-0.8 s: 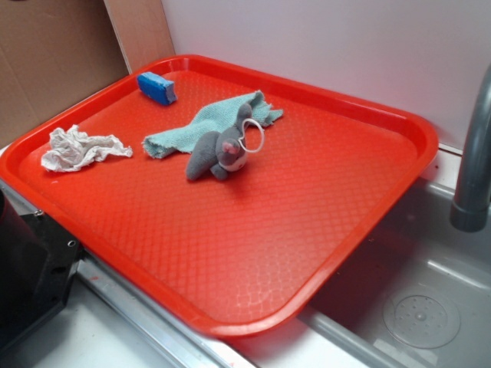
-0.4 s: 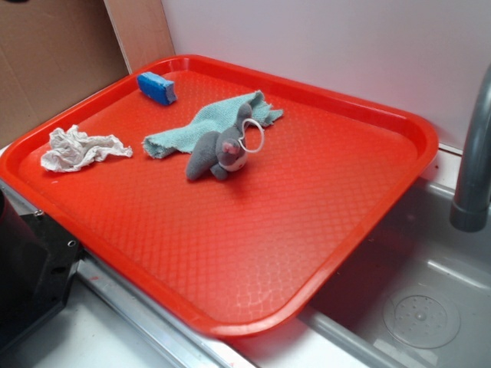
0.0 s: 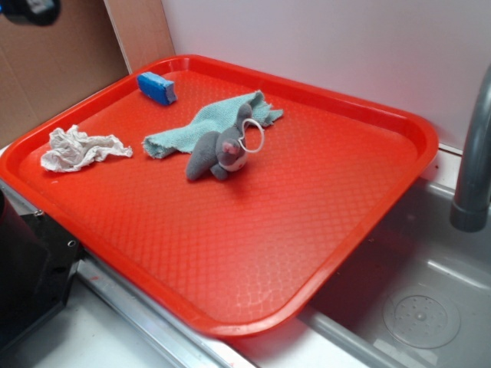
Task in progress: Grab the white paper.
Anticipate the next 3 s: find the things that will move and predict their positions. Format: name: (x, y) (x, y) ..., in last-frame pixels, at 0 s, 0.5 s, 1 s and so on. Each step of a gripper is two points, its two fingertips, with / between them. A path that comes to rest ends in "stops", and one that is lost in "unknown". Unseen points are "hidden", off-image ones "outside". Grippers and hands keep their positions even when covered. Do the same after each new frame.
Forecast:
crumpled white paper: (80, 149) (80, 149) (80, 149) (79, 150) (82, 145) (89, 133) (98, 112)
robot's right gripper: outside/(44, 18) (22, 82)/(83, 74) (32, 133)/(89, 120) (43, 152)/(98, 141) (67, 150)/(102, 144) (87, 126)/(106, 126) (118, 97)/(134, 100)

